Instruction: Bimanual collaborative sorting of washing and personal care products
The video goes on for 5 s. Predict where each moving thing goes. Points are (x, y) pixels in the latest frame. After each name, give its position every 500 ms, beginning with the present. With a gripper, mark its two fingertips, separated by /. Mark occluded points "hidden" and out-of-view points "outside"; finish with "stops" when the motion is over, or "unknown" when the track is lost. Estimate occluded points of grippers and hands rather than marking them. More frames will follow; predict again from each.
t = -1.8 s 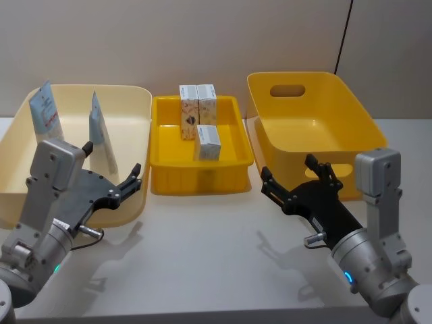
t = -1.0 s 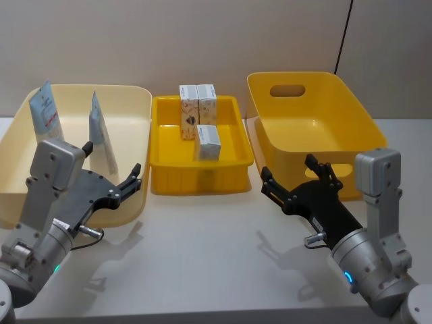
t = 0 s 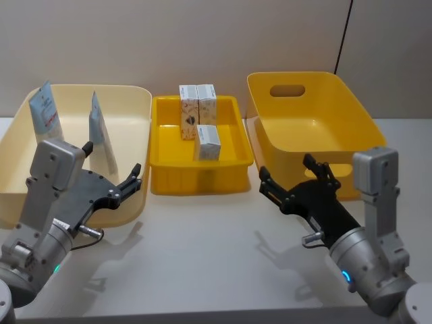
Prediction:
small white printed carton: (207, 150) (207, 150) (207, 150) (207, 150) (207, 150) (207, 150) (207, 150) (207, 150) (205, 150) (204, 143) (205, 118)
robot's right gripper: (264, 171)/(307, 157) (231, 149)/(276, 137) (212, 131)/(259, 124) (209, 129)/(253, 122) (193, 135)/(236, 127) (190, 141)/(231, 133) (190, 146)/(230, 139) (189, 146)/(228, 140) (196, 145)/(219, 142) (198, 145)/(216, 142) (197, 116)/(216, 113)

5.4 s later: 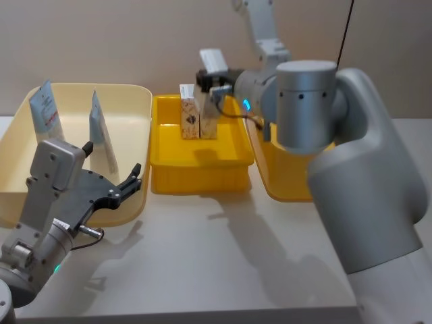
small white printed carton: (210, 84) (263, 44) (304, 48) (308, 83) (297, 124) (288, 157) stops
robot's left gripper: (91, 143)/(136, 165) (91, 143)/(136, 165) (91, 143)/(136, 165) (91, 143)/(136, 165) (91, 143)/(136, 165) (91, 143)/(136, 165) (91, 143)/(136, 165) (92, 130)/(138, 152) (87, 116)/(134, 137) (76, 110)/(124, 130) (74, 105)/(120, 123)
robot's right gripper: (205, 74)/(224, 71) (250, 29)/(271, 26) (309, 35)/(329, 32) (295, 71)/(313, 69) (261, 95)/(293, 93) (251, 102)/(287, 100) (249, 104)/(285, 102) stops

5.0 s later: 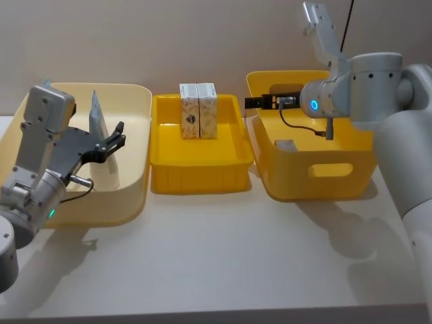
blue and white tube: (102, 144) (102, 144) (102, 144) (102, 144) (100, 144) (99, 143) (99, 143) (101, 111) (104, 60) (108, 17) (115, 11)
robot's left gripper: (74, 105)/(120, 123) (68, 108)/(112, 125) (74, 112)/(117, 128) (79, 113)/(117, 128) (90, 117)/(108, 125) (94, 120)/(104, 124) (94, 120)/(104, 124) (93, 104)/(103, 108) (91, 40)/(103, 46) outside outside
robot's right gripper: (248, 105)/(284, 103) (248, 105)/(284, 103) (248, 105)/(284, 103) (248, 105)/(284, 103) (248, 105)/(284, 103) (248, 105)/(284, 103) (248, 105)/(284, 103) (248, 105)/(284, 103) (248, 105)/(284, 103) (246, 101)/(282, 99) (237, 86)/(274, 79)

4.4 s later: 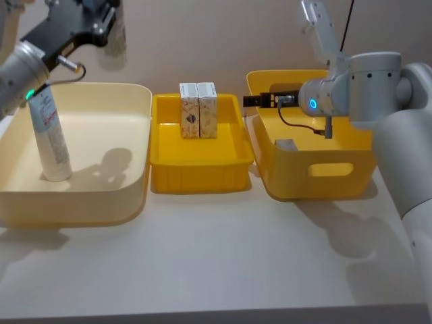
blue and white tube: (107, 18) (113, 13) (120, 7) (127, 5) (137, 11) (145, 18) (147, 23) (147, 27) (146, 29) stops
robot's left gripper: outside outside outside outside outside outside outside outside/(149, 0) outside/(151, 2) stops
robot's right gripper: (247, 103)/(283, 102) (239, 90)/(275, 84) (229, 71)/(267, 59) (213, 67)/(250, 48) (186, 82)/(216, 53) (163, 99)/(184, 61) (158, 95)/(178, 54) (162, 84)/(186, 44) (145, 73)/(173, 37) (136, 60)/(168, 28) (130, 60)/(162, 31)

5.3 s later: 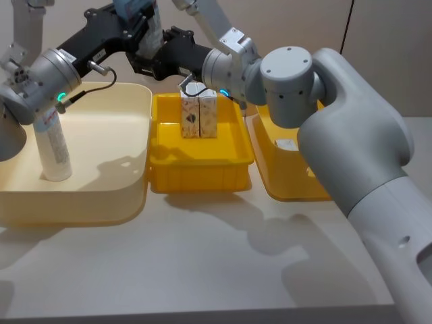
blue and white tube: (143, 30) (143, 31) (143, 31) (143, 31) (143, 31) (145, 30) (175, 23) (231, 14) (267, 17) (286, 27) (306, 37)
robot's left gripper: outside/(149, 4) outside/(149, 4) outside/(149, 4) outside/(149, 4) outside/(149, 4) outside/(159, 7) outside/(164, 12) stops
robot's right gripper: (131, 57)/(156, 34) (132, 55)/(153, 36) (133, 54)/(151, 38) (133, 54)/(151, 38) (133, 54)/(151, 38) (133, 54)/(151, 39) (161, 44)/(179, 28) (221, 32)/(240, 19) (270, 35)/(291, 23) (292, 53)/(312, 43) (300, 60)/(320, 50)

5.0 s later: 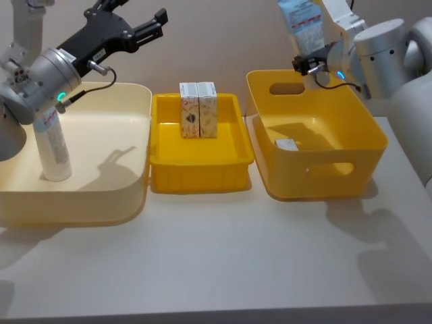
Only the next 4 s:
blue and white tube: (306, 37) (304, 46) (300, 62) (295, 89) (286, 98) (277, 101) stops
robot's right gripper: (300, 60)/(320, 50) (300, 68)/(319, 57) (295, 87)/(313, 77) (291, 98)/(313, 87) (286, 104)/(316, 88) stops

